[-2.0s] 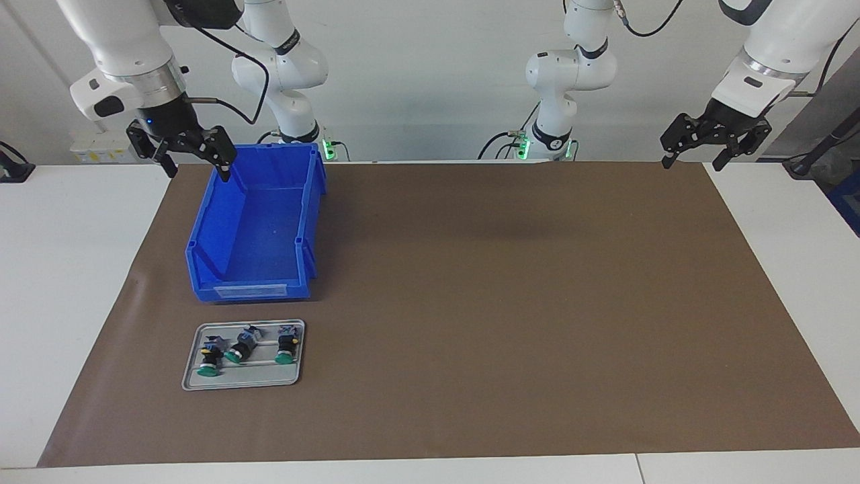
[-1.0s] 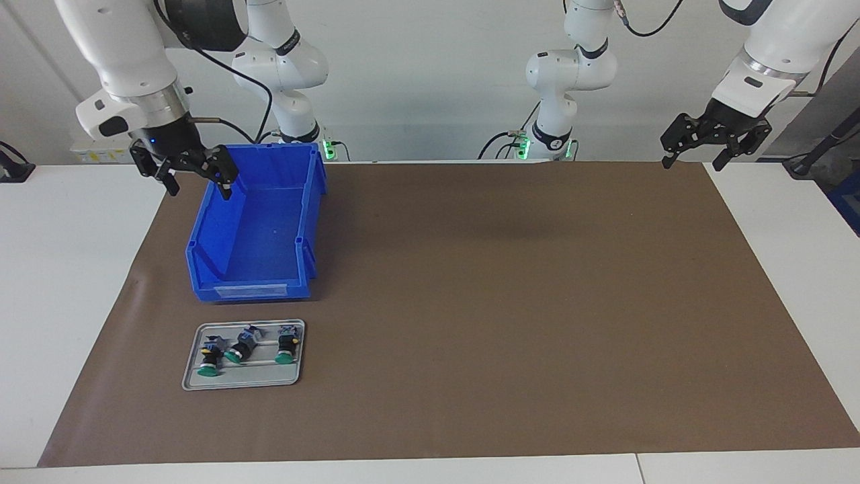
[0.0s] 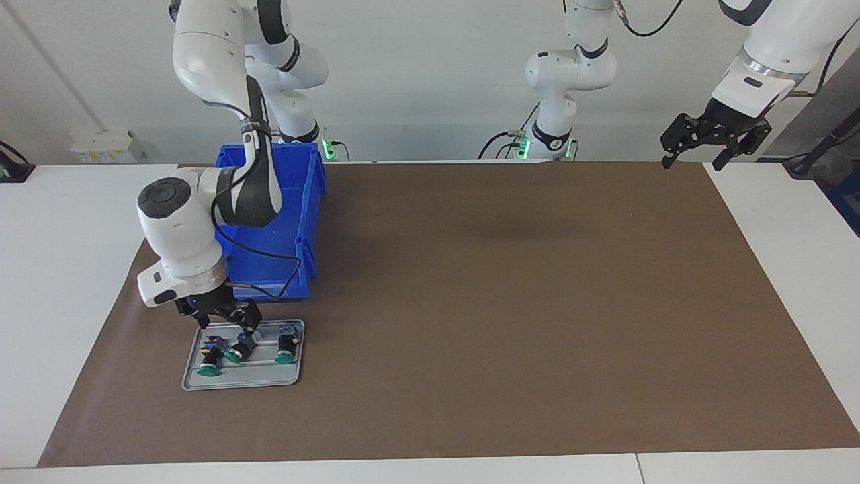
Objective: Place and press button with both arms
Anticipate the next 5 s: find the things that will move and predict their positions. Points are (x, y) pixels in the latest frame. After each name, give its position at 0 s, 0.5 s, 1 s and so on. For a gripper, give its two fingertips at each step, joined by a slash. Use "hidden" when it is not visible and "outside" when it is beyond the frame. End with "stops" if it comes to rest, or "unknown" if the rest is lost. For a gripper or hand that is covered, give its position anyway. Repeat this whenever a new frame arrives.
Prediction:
green push button: (243, 344) (243, 344) (243, 344) (242, 345) (241, 342) (332, 323) (424, 288) (461, 271) stops
robot's left gripper: (670, 164)/(717, 165) (670, 164)/(717, 165) (670, 164)/(717, 165) (670, 164)/(717, 165) (670, 164)/(717, 165) (670, 164)/(717, 165) (670, 164)/(717, 165) (670, 164)/(717, 165) (670, 164)/(717, 165) (670, 164)/(717, 165) (648, 171)/(698, 175)
robot's right gripper: (207, 326)/(248, 334) (221, 336)/(257, 348) (229, 338)/(261, 348) (240, 344)/(252, 348) (237, 340)/(247, 348) (333, 319)/(337, 331) (438, 280)/(439, 291) (462, 270)/(464, 280) (460, 267)/(461, 277) (452, 256)/(462, 283) (380, 255)/(403, 281)

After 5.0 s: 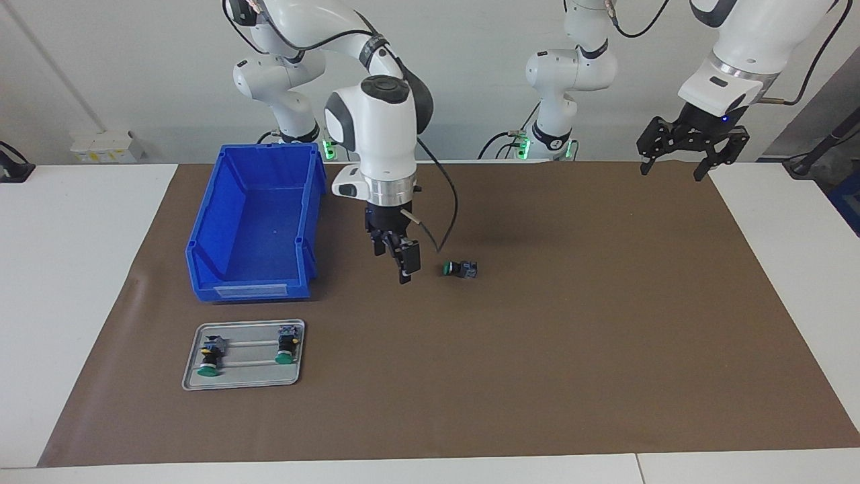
green push button: (460, 269) (460, 269) (460, 269) (460, 269) (460, 269) (460, 269) (460, 269) (460, 269) (464, 270) (501, 271) (517, 277)
robot's left gripper: (649, 170)/(699, 175) (591, 182)/(637, 201) (547, 190)/(577, 220) (483, 219)/(497, 250) (460, 235)/(468, 265) (447, 252)/(453, 282) (440, 255)/(444, 283) (442, 264)/(445, 278) (445, 266)/(448, 279) (483, 266)/(490, 280) (498, 271)/(506, 286)
robot's right gripper: (383, 255)/(405, 281) (250, 249)/(286, 270) (164, 195)/(207, 208) (165, 172)/(210, 181) (172, 169)/(220, 176) (175, 170)/(225, 174) stops

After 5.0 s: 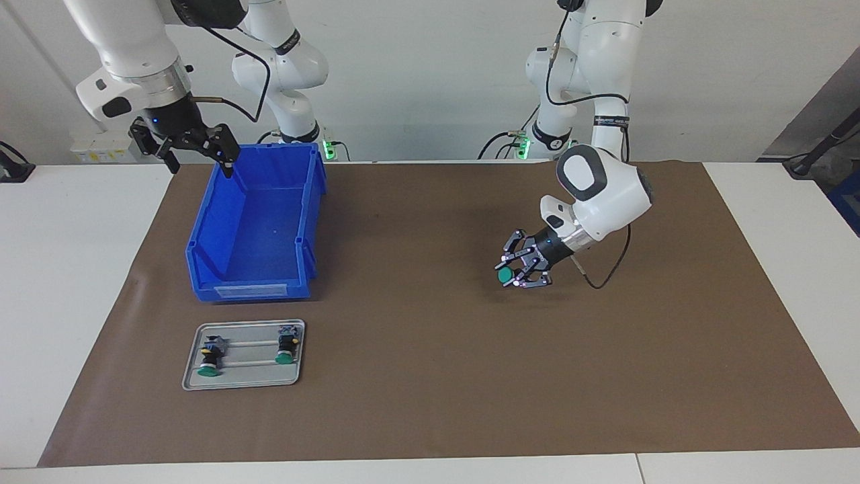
green push button: (517, 277) (495, 280) (478, 267) (472, 258) stops
robot's left gripper: (498, 271)/(506, 286) (480, 272)/(490, 286) (468, 258)/(476, 273) (464, 248)/(471, 262) (472, 244)/(481, 261) (485, 241)/(498, 263) (486, 235)/(500, 262) (519, 242)/(533, 269) (536, 242)/(554, 268) (556, 238)/(579, 263) (575, 233)/(603, 257)

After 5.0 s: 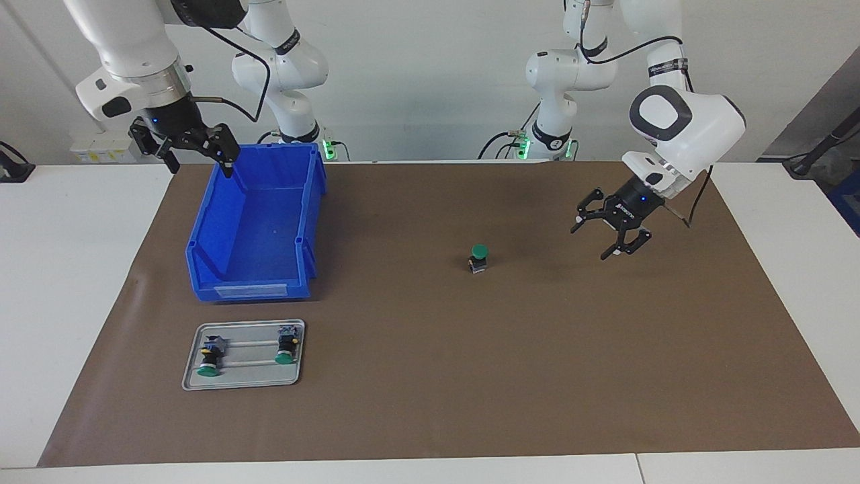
robot's left gripper: (575, 234)/(603, 257) (561, 226)/(595, 244) (528, 227)/(533, 228) (492, 233)/(492, 233) (481, 249)/(481, 249) (479, 252)/(479, 252) (480, 253)/(480, 253) (527, 242)/(532, 243) (587, 218)/(628, 220) (639, 166)/(688, 170) (648, 159)/(698, 164)

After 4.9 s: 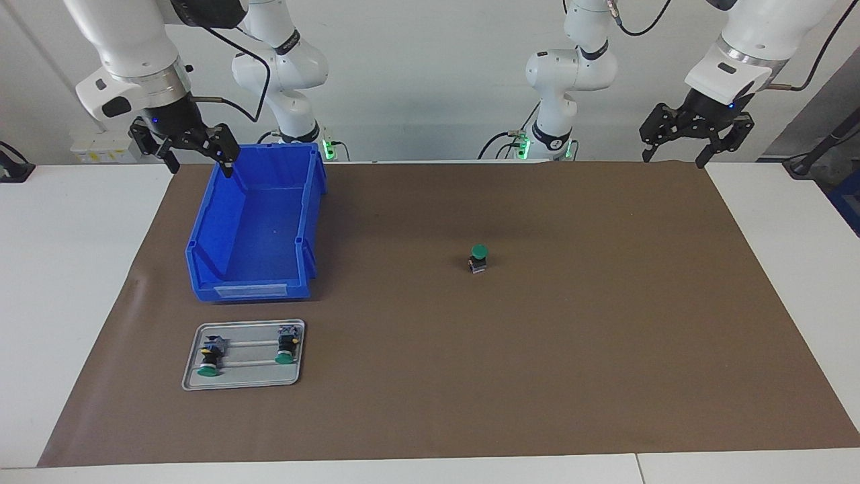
green push button: (478, 258) (478, 258) (478, 258) (478, 258) (478, 258) (478, 258) (478, 258) (466, 257) (431, 252) (314, 238) (247, 238)
robot's right gripper: (178, 170)/(227, 174) (217, 175)/(266, 176) (358, 205)/(403, 206) (444, 236)/(484, 234) (460, 260)/(495, 256) (464, 258)/(499, 253) (466, 263)/(492, 259) (473, 264)/(487, 262) (430, 256)/(446, 254) (306, 243)/(324, 242) (232, 244)/(249, 242)

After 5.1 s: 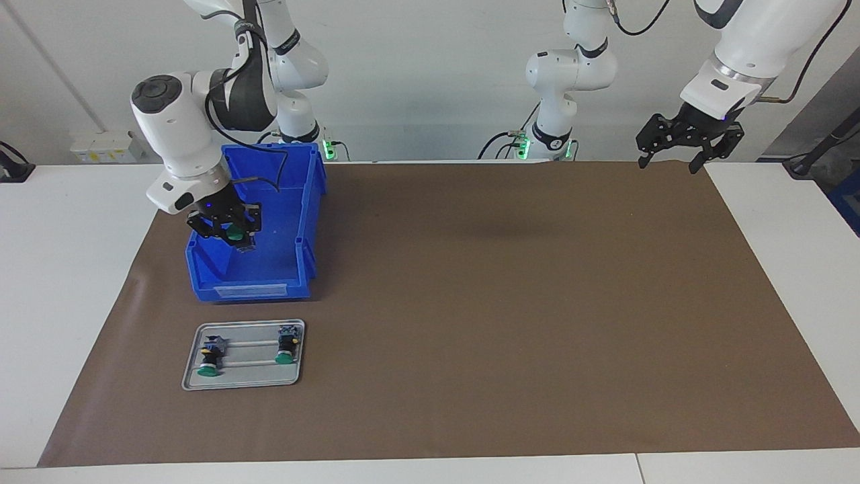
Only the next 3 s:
green push button: (239, 238) (256, 247) (264, 252) stops
robot's right gripper: (234, 244)/(250, 242) (251, 254)/(266, 252) (248, 255)/(269, 253) (226, 245)/(266, 244) (191, 208)/(236, 211) (154, 157)/(202, 164) (163, 163)/(211, 169)

